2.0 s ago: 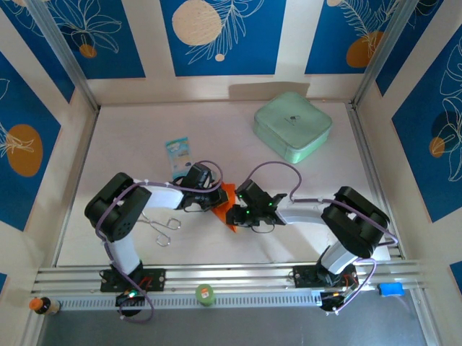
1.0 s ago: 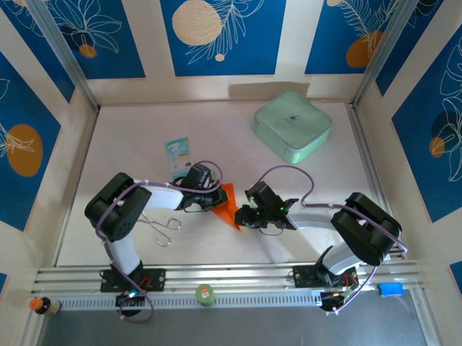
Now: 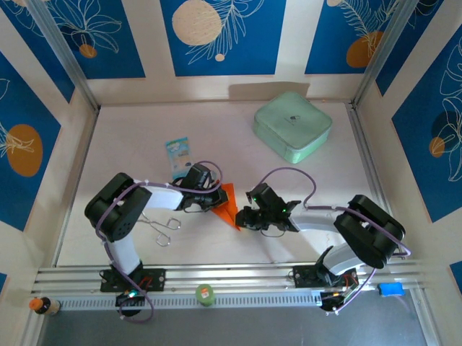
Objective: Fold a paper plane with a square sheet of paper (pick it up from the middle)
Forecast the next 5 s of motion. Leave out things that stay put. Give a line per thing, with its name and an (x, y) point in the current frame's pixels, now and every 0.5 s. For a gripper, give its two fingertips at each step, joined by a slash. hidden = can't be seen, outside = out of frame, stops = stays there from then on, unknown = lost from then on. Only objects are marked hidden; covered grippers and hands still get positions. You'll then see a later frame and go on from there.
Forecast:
robot's right gripper: (237, 222)/(240, 222) (238, 224)/(241, 224) (239, 223)/(241, 224) (230, 212)/(230, 212) (227, 218)/(227, 219) (230, 221)/(231, 221) (235, 224)/(235, 225) (240, 229)/(241, 230) (247, 235)/(248, 235) (232, 215)/(233, 215) (235, 220)/(236, 220)

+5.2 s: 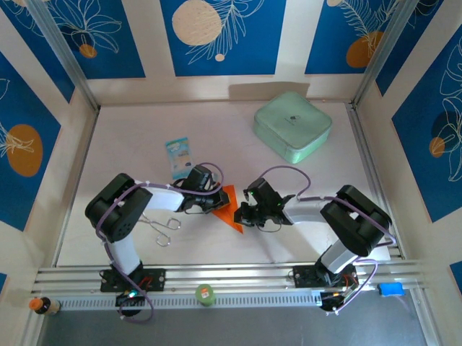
robot's left gripper: (228, 202)/(228, 202) (227, 202)/(227, 202) (232, 208)/(232, 208) (232, 208)/(232, 208) (231, 207)/(232, 207) (232, 205)/(232, 205) (227, 193)/(227, 193) (219, 185)/(220, 185) (216, 174)/(217, 174) (228, 198)/(229, 198) (229, 199)/(229, 199)

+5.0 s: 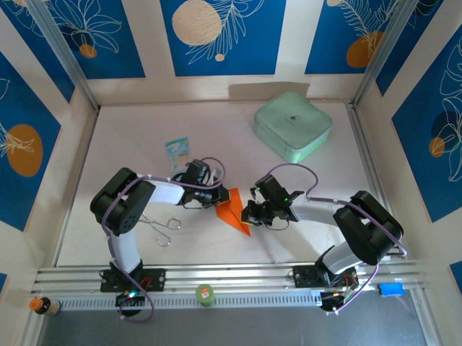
orange folded paper: (231, 209) (231, 209) (231, 209) (231, 209) (231, 209) (231, 209) (231, 209) (231, 209) (231, 208) (231, 208) (239, 193)
robot's left gripper: (229, 199)/(229, 199) (229, 199)/(229, 199) (229, 199)/(229, 199) (229, 199)/(229, 199) (229, 199)/(229, 199) (229, 199)/(230, 199) (229, 199)/(230, 199) (229, 199)/(230, 199) (229, 199)/(230, 199) (229, 199)/(230, 198) (216, 188)/(225, 184)
robot's right gripper: (242, 220)/(243, 220) (235, 215)/(235, 215) (241, 225)/(242, 225) (251, 234)/(251, 234) (243, 224)/(243, 224) (253, 238)/(253, 238) (251, 234)/(258, 238) (246, 229)/(252, 234) (243, 226)/(249, 229) (243, 219)/(245, 220) (250, 209)/(250, 209)

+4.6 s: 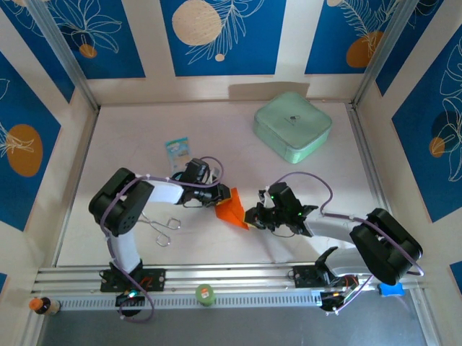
orange folded paper: (231, 208) (241, 190) (261, 185) (240, 200) (240, 204) (239, 205) (243, 207) (246, 209) stops
robot's left gripper: (228, 199)/(231, 197) (213, 184)/(223, 180) (188, 180)/(202, 176) (164, 180)/(180, 172) (182, 183)/(191, 179) (204, 185)/(207, 183) (226, 195)/(228, 194) (229, 196)/(231, 195) (237, 198)/(239, 197) (238, 203)/(239, 203) (237, 206)/(237, 206)
robot's right gripper: (244, 219)/(245, 219) (253, 205)/(253, 205) (269, 203)/(269, 203) (237, 224)/(245, 219) (243, 211)/(245, 211) (239, 218)/(240, 218) (240, 221)/(241, 221) (259, 204)/(262, 206) (266, 208)/(270, 209) (264, 211)/(268, 213) (260, 216)/(267, 220)

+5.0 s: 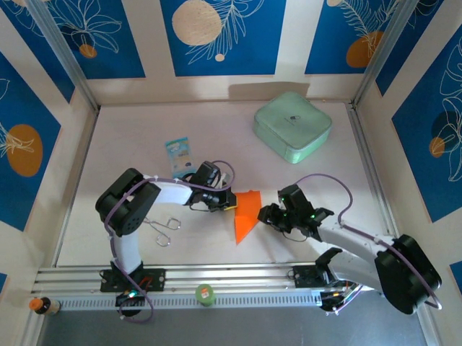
robot's left gripper: (237, 206)/(237, 206) (237, 206)/(237, 206) (237, 206)/(237, 206) (237, 206)/(237, 206) (237, 206)/(237, 206) (230, 194)/(235, 192) (226, 200)/(231, 200) (230, 204)/(235, 205) (234, 208)/(239, 211) (237, 208)/(242, 213) (242, 220)/(248, 228)
robot's right gripper: (260, 216)/(267, 220) (257, 212)/(264, 217) (254, 205)/(260, 209) (252, 200)/(257, 203) (252, 201)/(253, 202) (251, 205)/(251, 205) (255, 206)/(255, 206) (259, 206)/(259, 206) stops

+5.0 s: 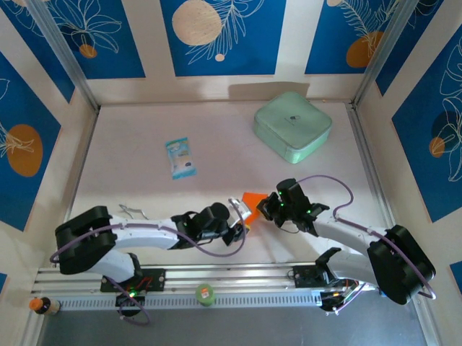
robot's left gripper: (242, 220)/(248, 227) (249, 222)/(254, 229) (243, 222)/(247, 228) (243, 224)/(246, 227) (244, 225)/(245, 225) (247, 222)/(247, 222) (249, 227)/(250, 227) (250, 223)/(250, 223) (247, 222)/(248, 223) stops
robot's right gripper: (259, 207)/(259, 207) (260, 207)/(260, 207) (261, 207)/(261, 207) (262, 206)/(262, 206) (263, 205)/(266, 209) (272, 198)/(279, 205) (267, 201)/(274, 208) (262, 207)/(269, 213) (259, 201)/(268, 210) stops

